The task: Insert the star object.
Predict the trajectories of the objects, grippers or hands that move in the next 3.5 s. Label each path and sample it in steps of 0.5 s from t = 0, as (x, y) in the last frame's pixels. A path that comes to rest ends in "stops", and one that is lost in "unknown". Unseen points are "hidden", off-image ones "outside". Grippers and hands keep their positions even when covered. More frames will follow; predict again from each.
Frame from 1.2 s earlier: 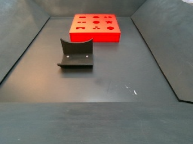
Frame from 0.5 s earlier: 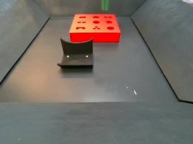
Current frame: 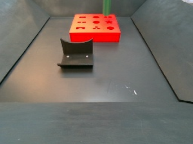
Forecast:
green star peg: (106, 7) (108, 9) (109, 10) (109, 11) stops

